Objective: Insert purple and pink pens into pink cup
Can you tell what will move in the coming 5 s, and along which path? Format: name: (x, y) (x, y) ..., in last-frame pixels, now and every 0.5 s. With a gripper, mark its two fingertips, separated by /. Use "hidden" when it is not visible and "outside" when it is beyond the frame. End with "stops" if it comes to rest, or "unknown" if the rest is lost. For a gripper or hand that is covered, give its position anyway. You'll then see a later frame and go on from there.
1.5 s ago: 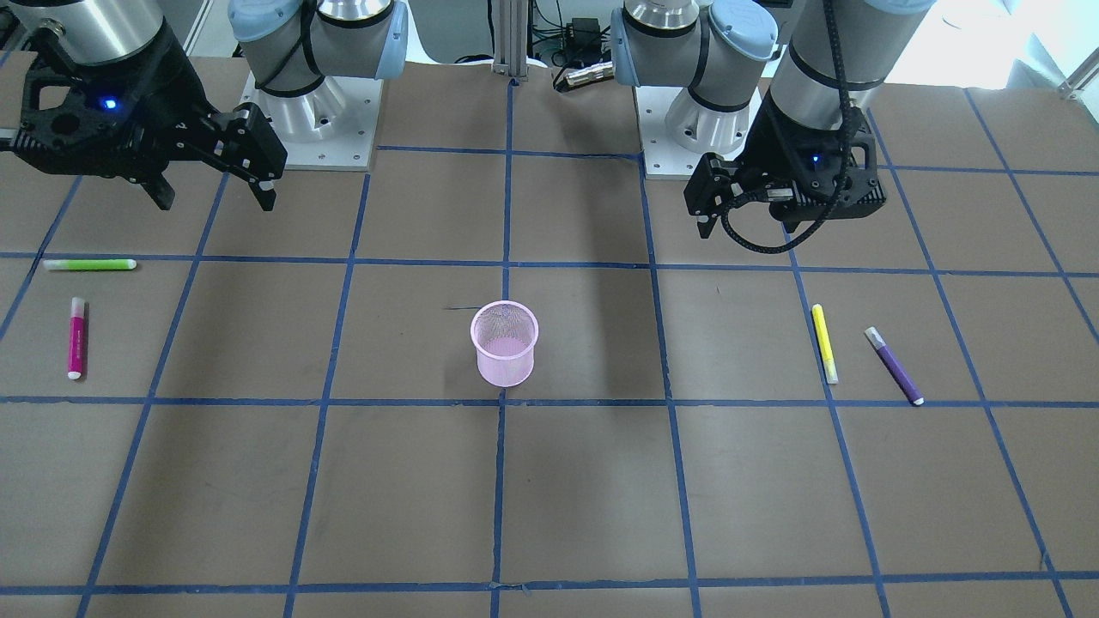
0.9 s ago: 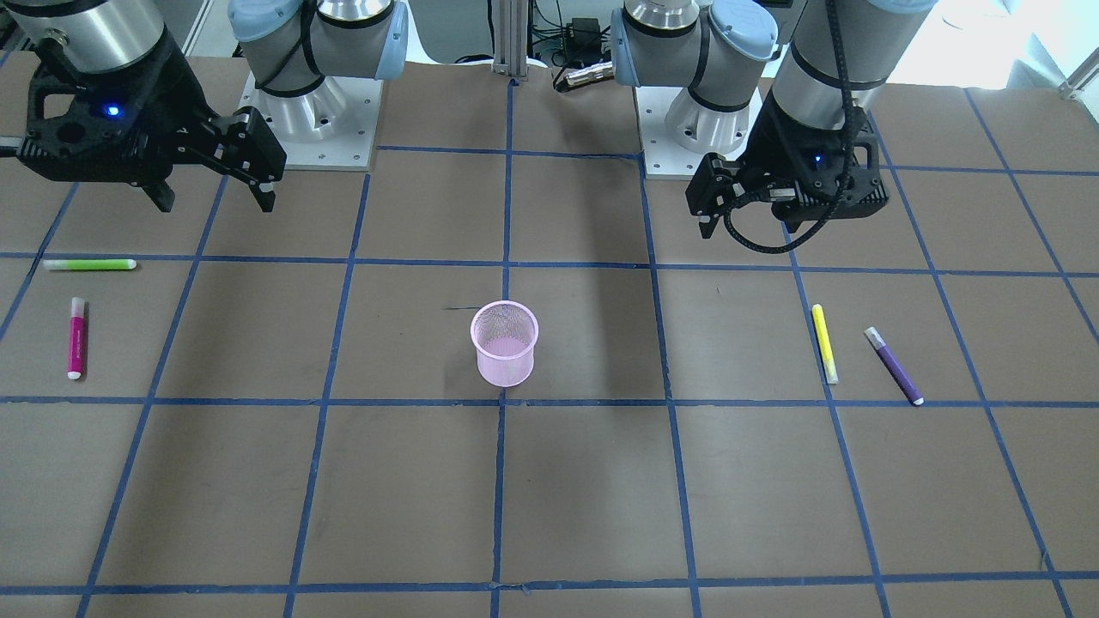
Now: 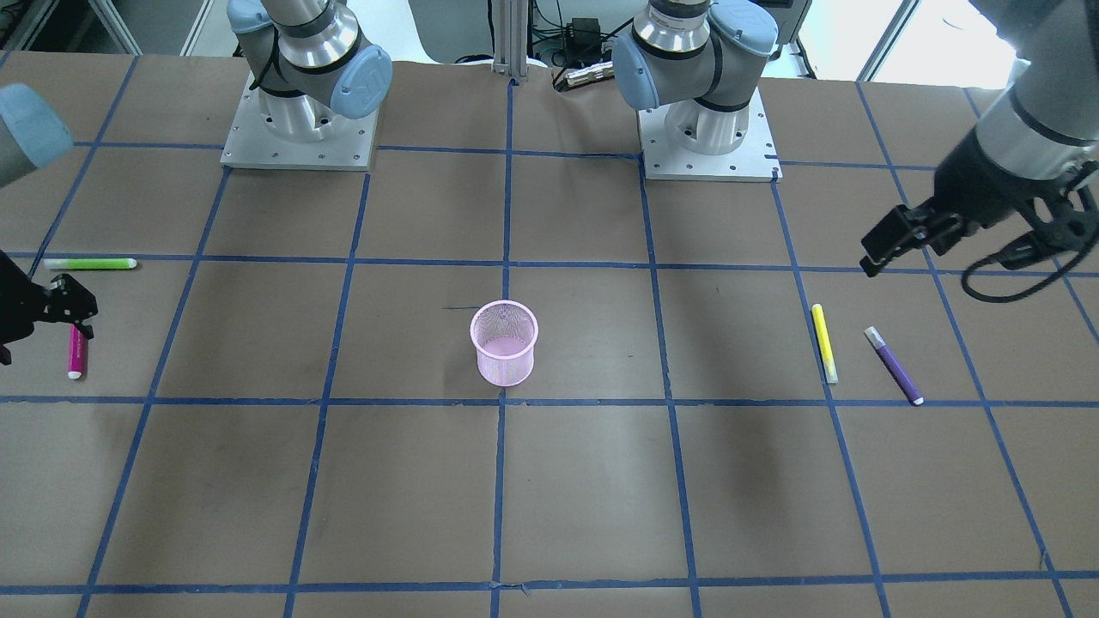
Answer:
pink pen: (76, 338) (76, 338) (76, 338) (87, 339) (107, 339) (126, 340) (284, 336) (440, 314) (503, 309) (506, 324) (503, 340)
purple pen: (893, 366) (893, 366) (893, 366) (893, 366) (893, 366) (893, 366) (893, 366) (909, 364) (940, 361) (925, 363) (905, 366)
robot's left gripper: (926, 252)/(862, 272) (1002, 300)/(948, 321) (976, 338)/(929, 359) (953, 363)/(908, 383) (937, 376)/(899, 394) (923, 382)/(898, 394) (916, 383)/(895, 393) (918, 386)/(911, 390) (961, 383)/(952, 387) (965, 384)/(955, 389) (936, 390)/(925, 395)
robot's right gripper: (85, 334)/(8, 357) (97, 358)/(29, 383) (95, 359)/(45, 377) (84, 364)/(65, 371) (60, 355)/(46, 358) (134, 369)/(118, 373) (348, 358)/(333, 363) (476, 335)/(461, 340) (520, 324)/(506, 328) (531, 350)/(517, 354) (523, 353)/(509, 356)

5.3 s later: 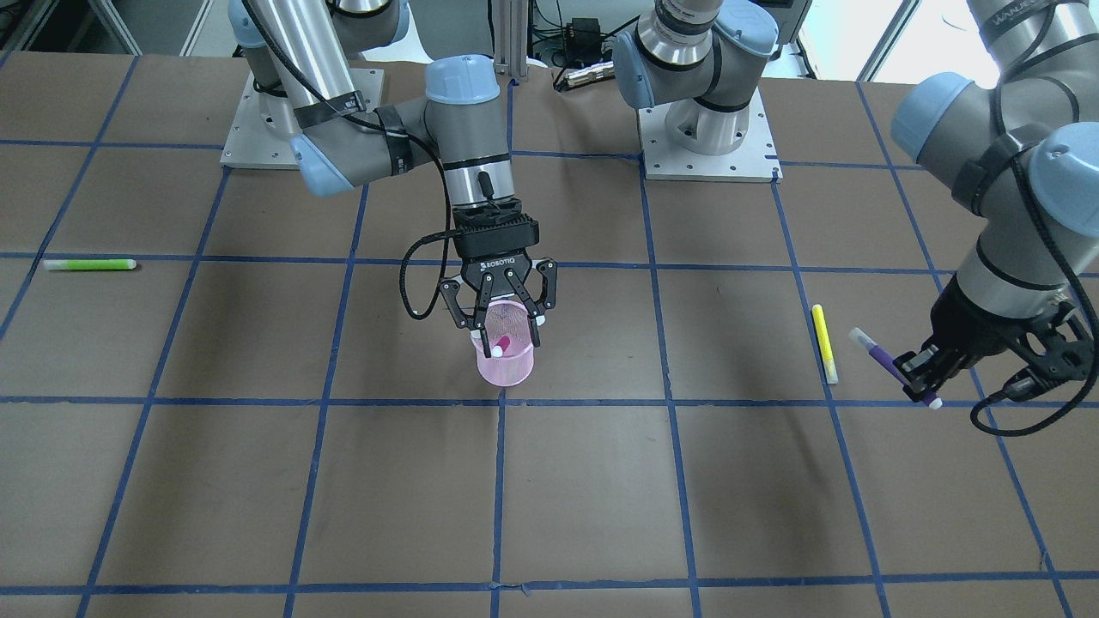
purple pen: (895, 367) (826, 366) (701, 358) (601, 350) (569, 344) (537, 339) (519, 337) (514, 340) (512, 344) stops
robot's left gripper: (920, 390)/(909, 396) (858, 388)/(847, 394) (731, 383)/(720, 389) (608, 358)/(596, 365) (560, 344)/(549, 351) (543, 347)/(532, 353) (535, 348)/(525, 355) (530, 341)/(511, 354) (552, 320)/(489, 351) (646, 334)/(572, 351) (771, 315)/(689, 319)
robot's right gripper: (530, 348)/(493, 356) (502, 352)/(429, 362) (375, 335)/(295, 336) (324, 268)/(239, 270) (322, 225)/(237, 233) (320, 227)/(235, 235) stops

